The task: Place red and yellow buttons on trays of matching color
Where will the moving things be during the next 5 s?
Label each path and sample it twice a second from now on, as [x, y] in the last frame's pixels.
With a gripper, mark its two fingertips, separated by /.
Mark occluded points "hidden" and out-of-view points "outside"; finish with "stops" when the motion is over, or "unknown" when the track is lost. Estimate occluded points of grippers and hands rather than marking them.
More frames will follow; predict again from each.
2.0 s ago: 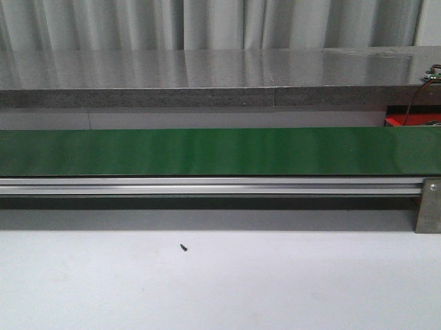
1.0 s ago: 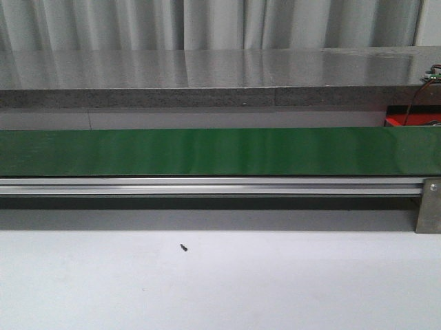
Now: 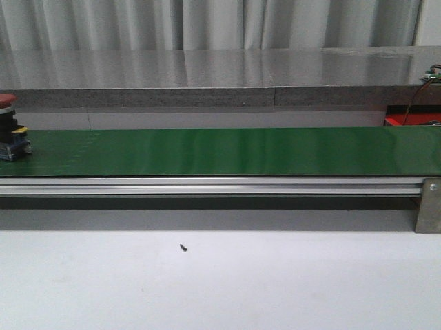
red push button with yellow tab: [10, 129] [30, 128] [52, 127] [76, 127] [101, 126] [127, 126] [152, 126] [177, 126] [202, 126] [226, 126] [252, 126]

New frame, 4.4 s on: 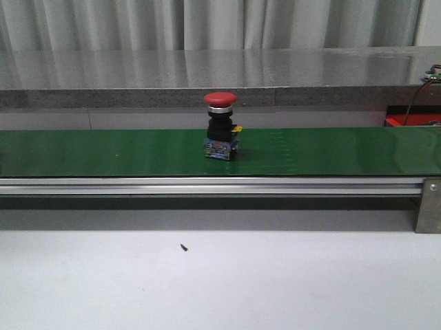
red push button with yellow tab: [221, 126] [247, 126] [272, 125] [298, 125] [325, 125] [354, 118] [385, 101] hidden hidden hidden hidden
red push button: hidden hidden hidden [41, 129] [67, 129] [94, 129] [121, 129] [148, 129] [174, 129] [197, 128] [222, 128]
robot's right gripper: outside outside outside outside [355, 76]/[398, 81] [328, 103]/[365, 104] [352, 92]/[375, 92] outside outside outside outside

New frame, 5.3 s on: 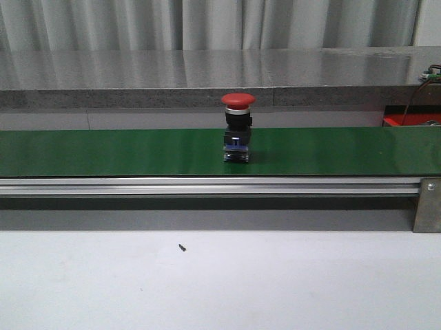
red push button: [238, 128] [267, 127] [296, 127] [323, 127] [351, 127] [378, 126] [408, 126] [422, 115] hidden hidden [440, 111]
robot's right gripper: outside [375, 16]/[409, 22] [319, 61]/[353, 65] [338, 71]/[373, 73] [331, 78]/[366, 78] [348, 96]/[381, 90] [380, 124]/[412, 120] [394, 124]/[415, 122] outside outside [432, 112]/outside

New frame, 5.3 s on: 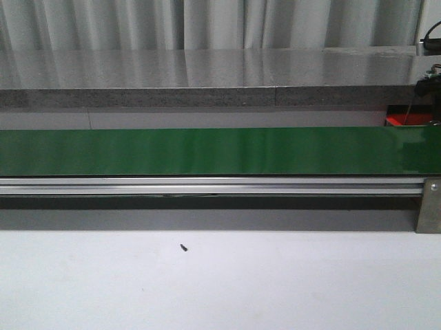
robot's right gripper: [429, 127]/outside [425, 127]/outside [431, 64]/outside outside outside outside outside stops

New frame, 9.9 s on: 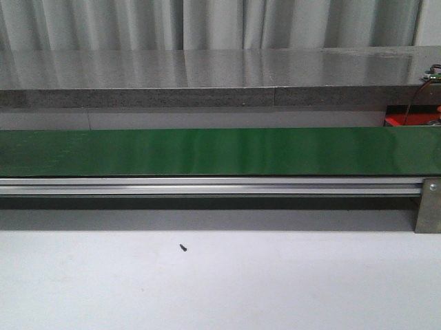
yellow push button: hidden [1, 140] [10, 132] [32, 131] [59, 131] [87, 130] [114, 130] [139, 130] [165, 130] [191, 130] [213, 129]

